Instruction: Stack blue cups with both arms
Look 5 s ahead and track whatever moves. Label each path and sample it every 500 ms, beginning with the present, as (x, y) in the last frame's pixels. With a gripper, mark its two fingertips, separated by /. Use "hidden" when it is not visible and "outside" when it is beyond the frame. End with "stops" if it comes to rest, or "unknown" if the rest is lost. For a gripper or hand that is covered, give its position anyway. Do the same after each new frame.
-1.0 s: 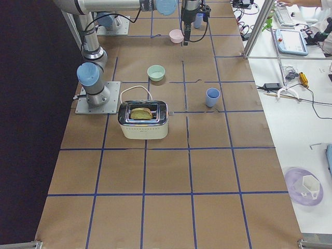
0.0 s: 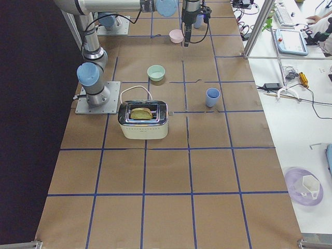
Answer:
blue cup: (213, 98) (213, 98) (213, 98) (213, 98) (213, 98) (213, 96) (212, 88) (212, 79) (211, 71) (206, 69) (204, 68)
blue cup: (198, 20) (198, 20) (198, 20) (198, 20) (198, 20) (198, 20) hidden hidden hidden (200, 50) (200, 50)
right gripper: (186, 47)/(186, 43) (196, 65)/(195, 60) (205, 83)/(205, 78) (213, 98)/(212, 93) (213, 103)/(212, 98) (213, 105)/(212, 100) (214, 95)/(213, 90) (214, 84)/(214, 81) (214, 74)/(214, 71) (209, 71)/(209, 69) (206, 70)/(206, 68)
left gripper: outside outside outside (197, 15)/(197, 12) (197, 21)/(197, 18) (197, 25)/(197, 22) outside outside outside (197, 51)/(197, 49) (196, 51)/(196, 48)

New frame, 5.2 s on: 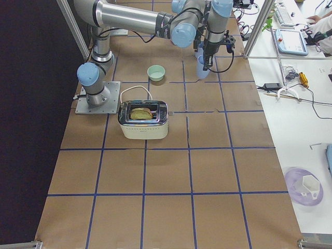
blue cup: (203, 67) (204, 64) (207, 53) (206, 47) (204, 41) (203, 37) (202, 40) (201, 43) stops
right gripper: (206, 70)/(206, 67) (205, 67)/(205, 64) (208, 54)/(208, 52) (206, 48)/(206, 46) (204, 42)/(204, 40) (203, 38)/(203, 36) (202, 41)/(202, 39) (201, 44)/(201, 41) (202, 41)/(202, 38) (199, 40)/(199, 36) (192, 43)/(192, 39)

